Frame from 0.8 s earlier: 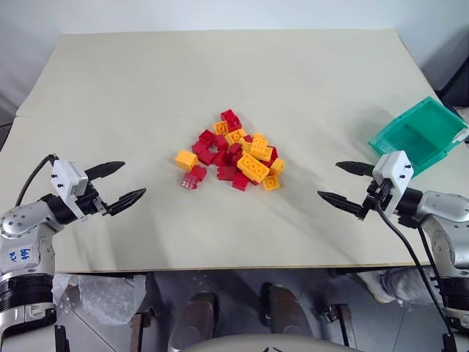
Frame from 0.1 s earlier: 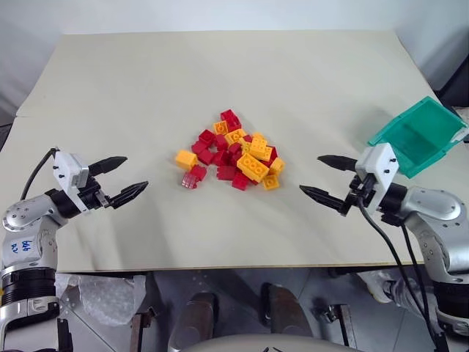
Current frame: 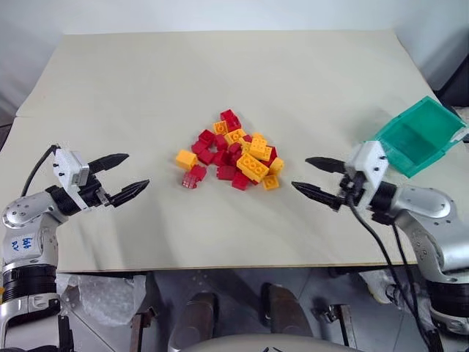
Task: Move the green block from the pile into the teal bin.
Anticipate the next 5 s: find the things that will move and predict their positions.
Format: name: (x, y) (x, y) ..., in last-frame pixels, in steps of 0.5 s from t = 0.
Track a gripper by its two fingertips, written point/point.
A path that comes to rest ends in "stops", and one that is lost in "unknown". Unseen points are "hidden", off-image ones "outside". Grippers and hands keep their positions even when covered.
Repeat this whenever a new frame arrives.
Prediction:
green block: hidden hidden (282, 133) (276, 133) (274, 132) (274, 132) (269, 132) (266, 133) (307, 122) (377, 105) hidden
long yellow block: (253, 168) hidden (311, 132) (307, 133) (306, 134) (306, 134) (303, 133) hidden hidden (308, 132) (304, 132)
stepped yellow block: (260, 149) hidden (282, 111) (278, 102) (277, 97) (277, 97) (274, 96) (274, 96) (278, 97) (285, 97) (282, 97)
small yellow block: (276, 166) hidden (318, 181) hidden (322, 173) (319, 172) (316, 171) (316, 171) (319, 172) (325, 173) (323, 172)
small red block: (270, 155) (268, 152) (296, 132) (318, 106) (323, 98) (323, 97) (320, 97) (320, 97) (324, 98) (331, 99) (328, 98)
chunky red block: hidden hidden (287, 125) (282, 124) (282, 124) (282, 124) (278, 124) (278, 123) (281, 124) (287, 125) (285, 124)
long red block: (249, 173) hidden (260, 156) (255, 158) (250, 164) (247, 166) (245, 166) (245, 166) (248, 167) stops
left gripper: (130, 155)/(150, 180) (147, 153)/(161, 184) (153, 152)/(166, 185) (153, 151)/(167, 184) (154, 152)/(169, 184) (155, 150)/(170, 183) (152, 151)/(168, 184) (144, 155)/(163, 188) (175, 147)/(192, 182) (232, 130)/(246, 168) (247, 127)/(261, 161)
right gripper: (305, 160)/(291, 183) (244, 156)/(238, 166) (256, 148)/(253, 153) (274, 146)/(271, 151) (273, 144)/(270, 151) (313, 137)/(300, 157) (316, 125)/(298, 150) (282, 125)/(267, 147) (309, 115)/(296, 133) (378, 100)/(364, 114) (417, 95)/(400, 111)

